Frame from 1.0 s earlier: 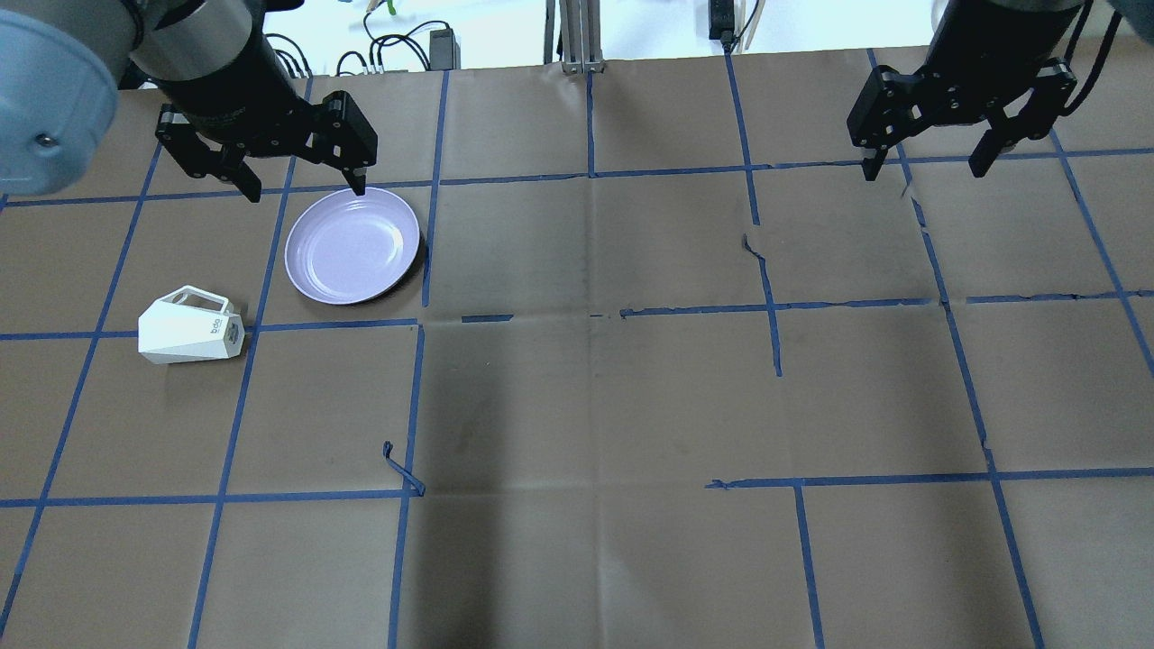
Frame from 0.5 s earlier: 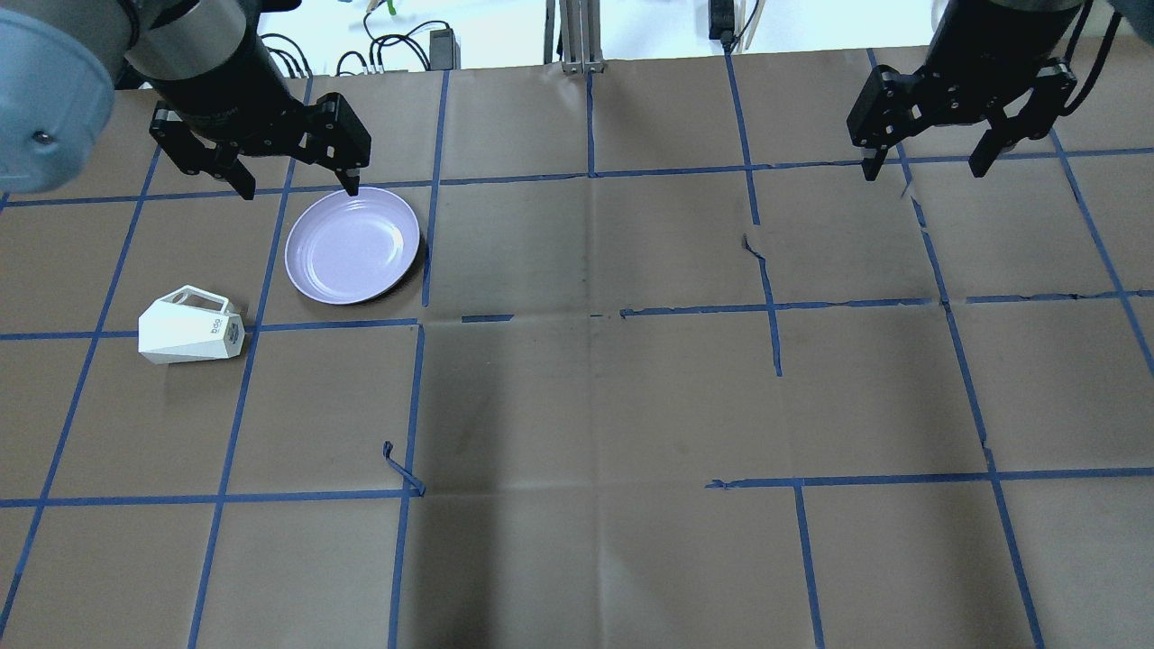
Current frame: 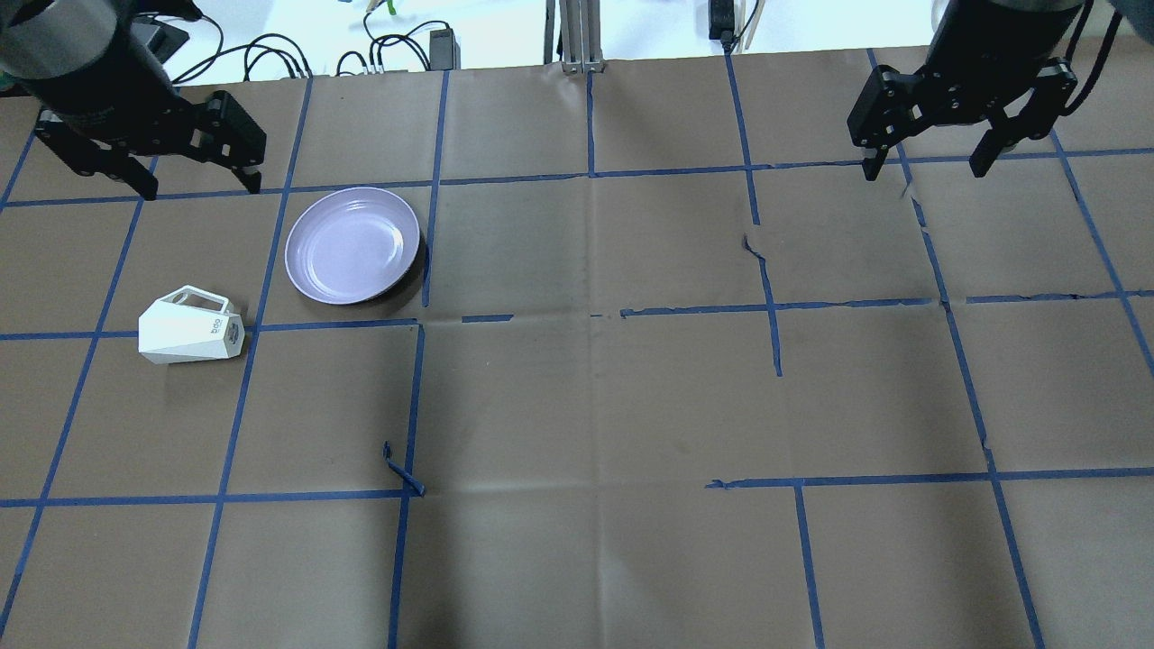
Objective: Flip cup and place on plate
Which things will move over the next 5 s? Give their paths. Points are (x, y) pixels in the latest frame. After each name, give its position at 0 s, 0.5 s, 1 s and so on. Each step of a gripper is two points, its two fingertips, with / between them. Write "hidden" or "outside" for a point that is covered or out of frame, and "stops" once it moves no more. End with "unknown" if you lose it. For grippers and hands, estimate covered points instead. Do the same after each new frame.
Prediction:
white faceted cup: (189, 328) (189, 328) (189, 328) (189, 328) (189, 328) (190, 329) (191, 331) (201, 302) (216, 261) (255, 220) (286, 212)
robot's left gripper: (143, 193)/(238, 187) outside/(90, 215) outside outside/(1, 276) (59, 309)/(85, 293) (130, 328)/(143, 310) (168, 334)/(176, 321) (175, 298)/(176, 297) (197, 242)/(199, 241) (269, 210)/(271, 210) (337, 217)/(339, 218)

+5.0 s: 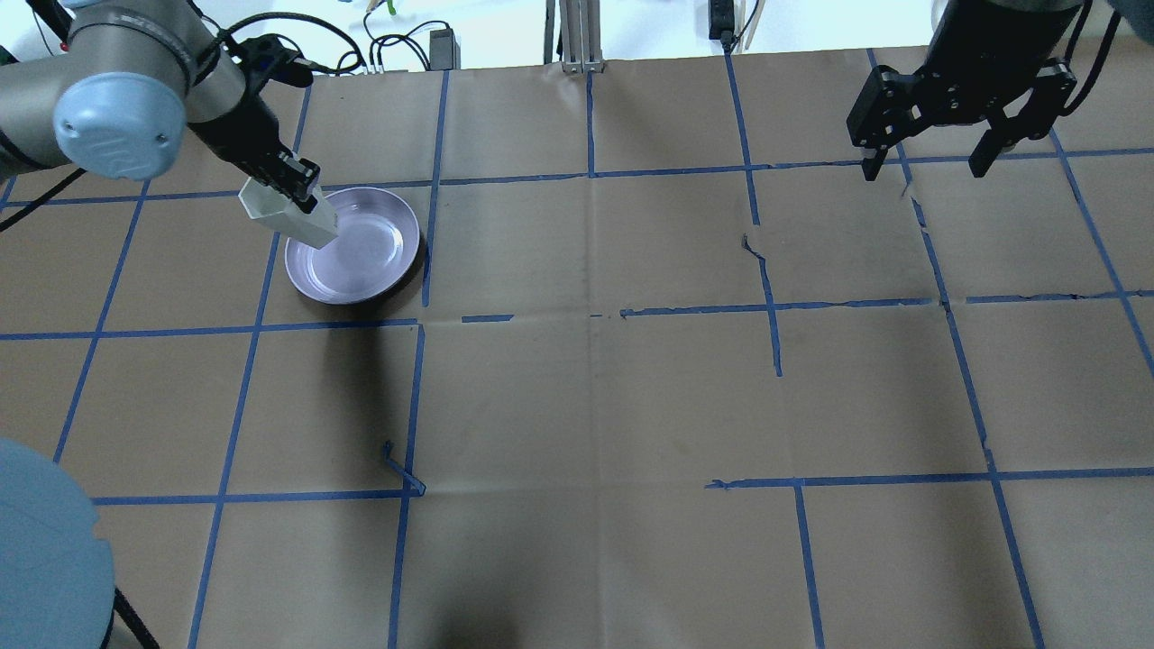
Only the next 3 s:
white faceted cup: (288, 211) (330, 244) (337, 245) stops
robot's left gripper: (339, 220)/(341, 221) (350, 243)/(352, 244) (353, 244)/(356, 245) (321, 207)/(369, 231) (309, 178)/(379, 194) (303, 181)/(391, 183) (287, 209)/(381, 206)

